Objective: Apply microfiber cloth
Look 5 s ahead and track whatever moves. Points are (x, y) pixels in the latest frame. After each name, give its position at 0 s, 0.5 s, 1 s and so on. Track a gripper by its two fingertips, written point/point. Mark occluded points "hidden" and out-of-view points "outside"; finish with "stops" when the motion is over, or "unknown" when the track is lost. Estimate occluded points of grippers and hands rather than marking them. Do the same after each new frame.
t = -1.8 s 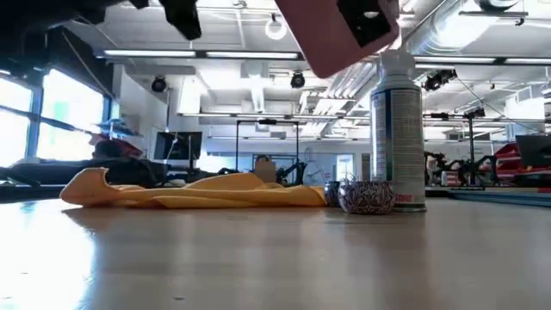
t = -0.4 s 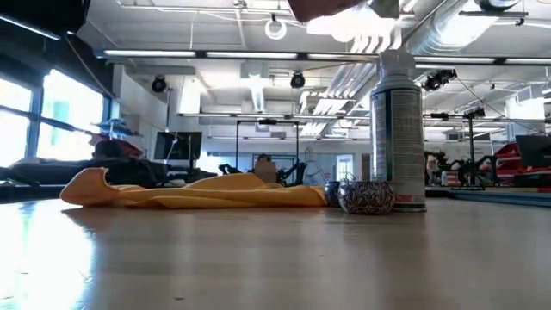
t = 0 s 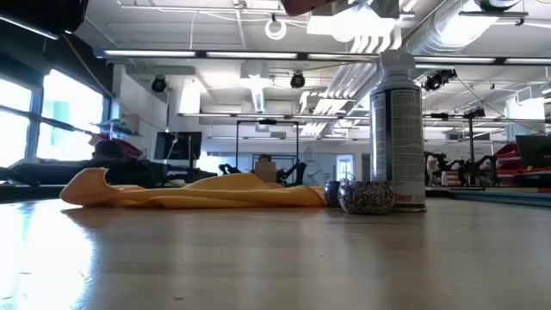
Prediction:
pink smartphone: (303, 0) (291, 0) (217, 7) (235, 40) (253, 73) (270, 107) (287, 108) (303, 110) (325, 106) (331, 104) (331, 105)
aerosol spray can: (398, 135) (398, 135) (398, 135) (401, 134) (405, 133) stops
left gripper: outside outside outside outside outside (268, 67)/(263, 71) (287, 72)/(283, 75) (306, 77)/(302, 80) (325, 75)/(320, 77) (332, 71)/(328, 74) (331, 72)/(327, 76)
right gripper: outside outside outside outside outside (407, 57)/(422, 63) (392, 42)/(407, 44) (376, 28)/(392, 26) (379, 48)/(388, 50) (378, 54)/(395, 54) (378, 53)/(392, 50)

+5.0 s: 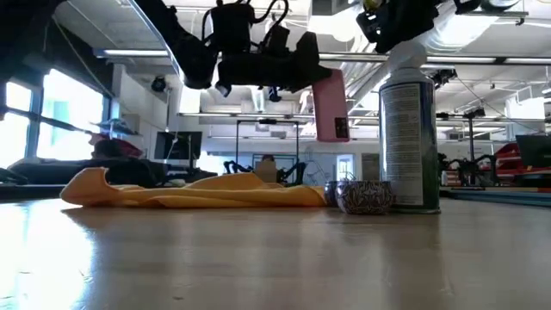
pink smartphone: (331, 105) (336, 102) (339, 104) (340, 105) (341, 106) (342, 106) (341, 106) (340, 107) (338, 104) (344, 100) (338, 102)
left gripper: (331, 72)/(327, 76) (337, 68)/(332, 71) (339, 69)/(334, 72) (340, 70)/(336, 73) (341, 70)/(337, 73) (342, 70)/(337, 73) (342, 70)/(337, 73) (341, 71)/(337, 74) (339, 69)/(335, 72) (344, 64)/(340, 68) (340, 67)/(336, 71)
right gripper: (378, 53)/(392, 50) (387, 52)/(405, 52) (387, 53)/(405, 52) (385, 50)/(402, 48) (384, 50)/(400, 46) (387, 57)/(405, 54) (380, 54)/(396, 48) (383, 54)/(399, 48) (389, 57)/(407, 54) (387, 60)/(407, 57) (388, 61)/(407, 57)

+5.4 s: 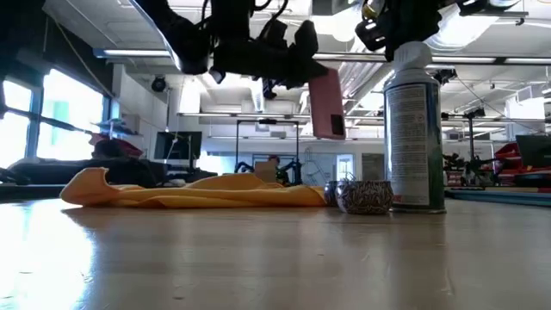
pink smartphone: (326, 103) (328, 80) (343, 96) (354, 113) (351, 111) (340, 136) (343, 116) (331, 140) (328, 133) (319, 117) (319, 109)
left gripper: (328, 71)/(325, 74) (321, 50)/(317, 53) (331, 68)/(327, 71) (346, 82)/(342, 85) (345, 78)/(340, 80) (341, 101)/(337, 102) (340, 83)/(336, 85) (337, 106)/(332, 108) (341, 105)/(336, 104) (336, 112)/(334, 105) (333, 116)/(336, 108)
right gripper: (388, 61)/(407, 57) (388, 61)/(407, 57) (388, 61)/(407, 57) (387, 61)/(407, 57) (387, 61)/(407, 57) (387, 61)/(407, 57) (387, 61)/(407, 57) (387, 61)/(407, 57) (383, 53)/(400, 49) (382, 47)/(396, 42) (388, 56)/(403, 51)

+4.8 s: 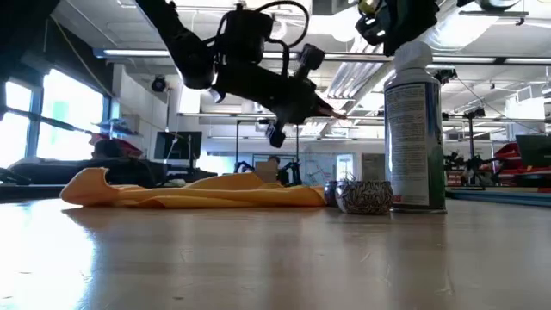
pink smartphone: (316, 109) (324, 110) (333, 110) (341, 110) (343, 113) (345, 115) (346, 118) (341, 120) stops
left gripper: (331, 116)/(333, 108) (337, 117)/(340, 107) (343, 117)/(348, 106) (349, 118)/(355, 104) (350, 121)/(357, 107) (352, 124)/(359, 110) (352, 126)/(360, 113) (347, 130)/(354, 117) (342, 131)/(350, 118) stops
right gripper: (387, 56)/(402, 50) (390, 57)/(405, 52) stops

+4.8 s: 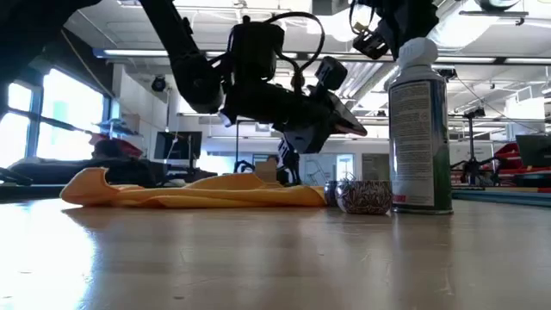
pink smartphone: (338, 121) (336, 120) (337, 118) (331, 119) (325, 119) (316, 121) (313, 121) (311, 120) (311, 116) (309, 115) (316, 116)
left gripper: (343, 130)/(350, 117) (341, 129)/(349, 117) (342, 128)/(350, 116) (338, 127)/(345, 116) (334, 128)/(340, 117) (327, 133)/(334, 121) (325, 132)/(331, 121) (325, 131)/(331, 120) (324, 128)/(330, 117) (323, 127)/(329, 116) (328, 128)/(333, 117)
right gripper: (395, 59)/(410, 55) (392, 57)/(406, 52) (390, 57)/(405, 52) (385, 56)/(399, 48) (385, 55)/(399, 48) (384, 55)/(399, 48) (384, 52)/(398, 46) (385, 46)/(395, 43) (382, 47)/(390, 45) (379, 49)/(387, 48) (379, 50)/(388, 49)

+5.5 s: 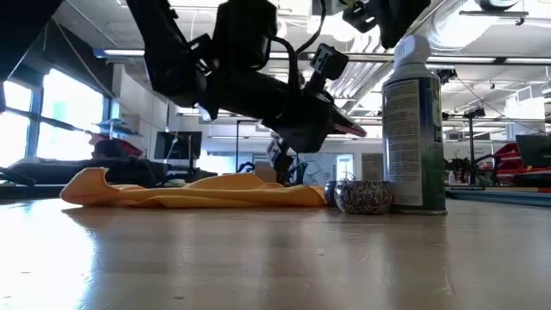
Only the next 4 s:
pink smartphone: (334, 121) (348, 110) (350, 108) (356, 109) (363, 111) (364, 104) (343, 65) (335, 41) (335, 22)
aerosol spray can: (413, 131) (413, 131) (414, 130) (424, 128) (437, 125) (447, 123) stops
left gripper: (343, 133)/(347, 121) (354, 120)/(361, 105) (356, 118)/(362, 102) (362, 118)/(368, 104) (370, 118)/(374, 106) (373, 107)/(375, 97) (354, 53)/(352, 44) (348, 16)/(343, 9) outside
right gripper: (385, 48)/(393, 46) (389, 55)/(398, 50) (390, 57)/(399, 51) (386, 50)/(394, 46) (381, 43)/(388, 39) (377, 36)/(383, 34) outside outside outside

